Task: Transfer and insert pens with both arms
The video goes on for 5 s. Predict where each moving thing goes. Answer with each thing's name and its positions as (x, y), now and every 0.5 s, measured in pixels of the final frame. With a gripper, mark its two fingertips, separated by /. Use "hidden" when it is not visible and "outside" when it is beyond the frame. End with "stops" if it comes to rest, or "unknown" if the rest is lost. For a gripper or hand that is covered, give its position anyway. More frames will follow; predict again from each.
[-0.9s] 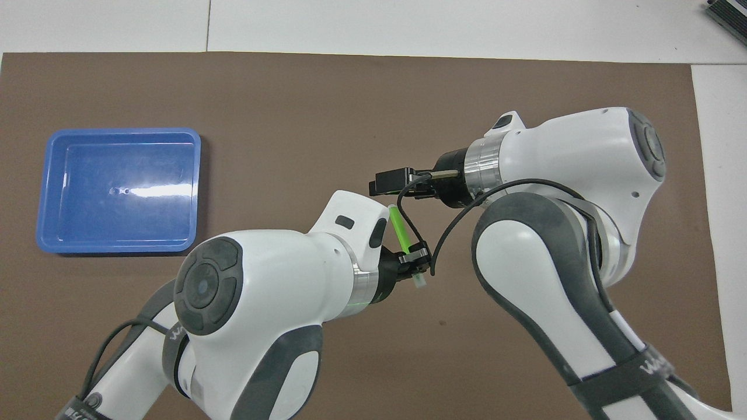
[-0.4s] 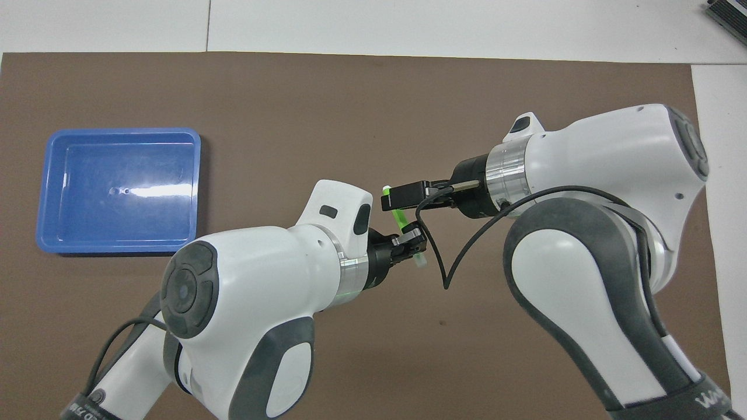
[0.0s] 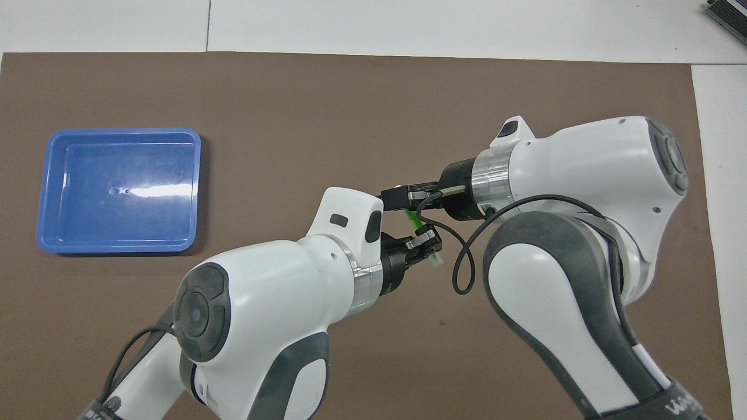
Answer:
green pen: (419, 228) (418, 225) (418, 225) (470, 195) (523, 163) (568, 136) (564, 134) (564, 148) (561, 159) (558, 170) (558, 170)
robot's left gripper: (436, 242)/(428, 247) (435, 240)/(426, 246) (437, 239)/(424, 248) (451, 258)/(403, 285) (396, 269)/(346, 294) (262, 223)/(214, 249) (143, 203)/(88, 227) (86, 177)/(20, 200) (95, 161)/(28, 181) (84, 181)/(12, 198) (80, 181)/(10, 194)
robot's right gripper: (415, 201)/(384, 202) (406, 198)/(398, 199) (406, 198)/(398, 199) (409, 196)/(401, 197) (466, 150)/(459, 154) (558, 109)/(552, 114) (549, 105)/(544, 111) (556, 124)/(551, 130) (553, 135)/(548, 141) (565, 128)/(547, 148) (594, 110)/(562, 138)

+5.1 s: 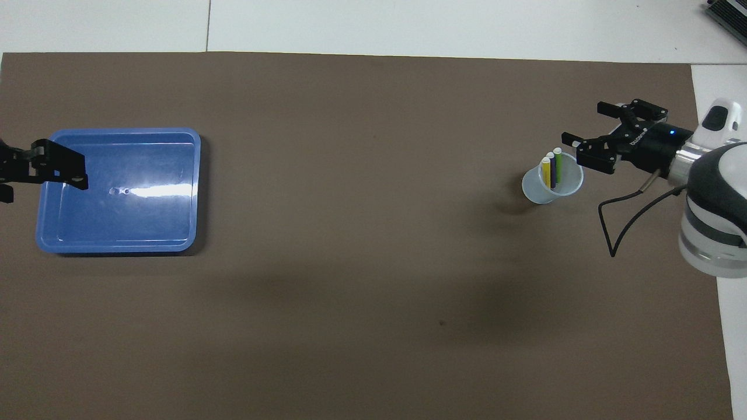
robot's left gripper: (80, 181)/(9, 194) (79, 179)/(8, 192) (74, 175)/(4, 188) (74, 175)/(3, 188) (74, 175)/(3, 188) (74, 174)/(3, 187) (74, 174)/(3, 187) (74, 174)/(3, 187) (74, 173)/(3, 186) (74, 173)/(3, 186) (95, 178)/(27, 186)
robot's right gripper: (598, 109)/(565, 137) (629, 111)/(587, 135) (629, 111)/(587, 135) (631, 113)/(588, 137) (636, 123)/(590, 136) (637, 154)/(587, 160) (720, 188)/(653, 192) (716, 202)/(651, 205) (729, 222)/(664, 221) (728, 217)/(663, 217) (725, 217)/(660, 217)

